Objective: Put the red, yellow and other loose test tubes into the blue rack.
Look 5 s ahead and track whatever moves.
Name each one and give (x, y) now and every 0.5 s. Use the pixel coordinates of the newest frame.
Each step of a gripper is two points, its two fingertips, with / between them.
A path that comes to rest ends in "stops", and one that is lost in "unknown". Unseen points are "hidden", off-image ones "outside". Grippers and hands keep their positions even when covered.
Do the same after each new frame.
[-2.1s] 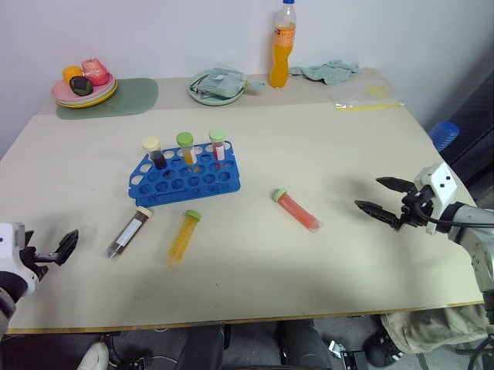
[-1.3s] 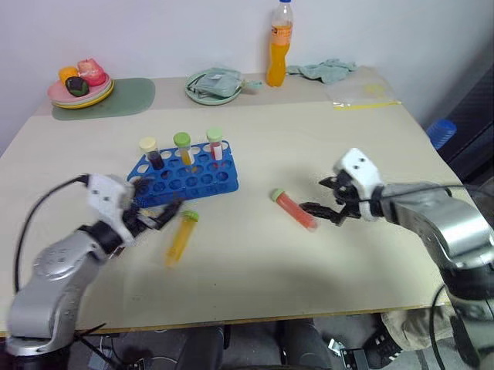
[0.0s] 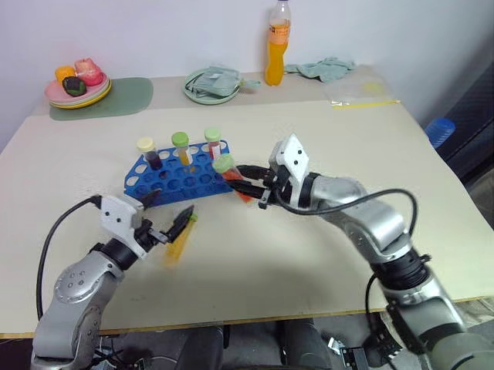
red test tube with light green cap: (234, 179) (208, 154) (211, 156) (213, 155) (216, 160) (221, 169) stops
yellow test tube with green cap: (181, 239) (181, 239) (181, 239) (181, 239) (181, 239) (181, 239) (181, 239) (181, 239) (171, 223) (159, 190) (156, 142)
left gripper: (161, 189)/(194, 205) (146, 186)/(181, 200) (157, 185)/(193, 198) (166, 185)/(201, 199) (167, 186)/(201, 199) (163, 193)/(196, 205) (152, 219)/(180, 226) (170, 229)/(196, 235) (161, 218)/(182, 222) (149, 186)/(167, 189) (144, 137)/(164, 136)
right gripper: (236, 166)/(225, 181) (212, 141)/(197, 150) (214, 142)/(201, 151) (216, 142)/(203, 151) (219, 145)/(202, 157) (229, 146)/(202, 168) (245, 142)/(225, 174) (231, 160)/(212, 195) (233, 176)/(220, 214) (234, 190)/(226, 229) (234, 189)/(225, 226)

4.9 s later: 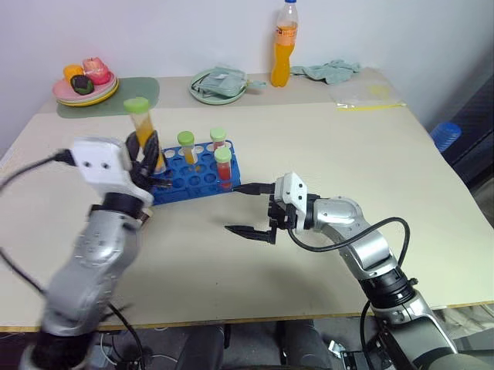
yellow test tube with green cap: (147, 136) (179, 157) (186, 160) (189, 160) (188, 173) stops
dark brown test tube with cream cap: (128, 233) (128, 233) (128, 233) (128, 233) (128, 233) (128, 233) (126, 236) (122, 241) (117, 156) (151, 168) (157, 171)
left gripper: (134, 131)/(155, 130) (171, 152)/(187, 152) (177, 156)/(194, 156) (180, 160)/(201, 162) (116, 125)/(165, 125) (116, 206)/(147, 203) (116, 228)/(141, 232) (115, 234)/(134, 240) (101, 146)/(125, 146) (140, 160)/(157, 158) (146, 164)/(164, 163)
right gripper: (232, 189)/(225, 227) (239, 189)/(228, 224) (242, 187)/(229, 221) (242, 186)/(229, 220) (241, 187)/(228, 221) (238, 190)/(227, 225) stops

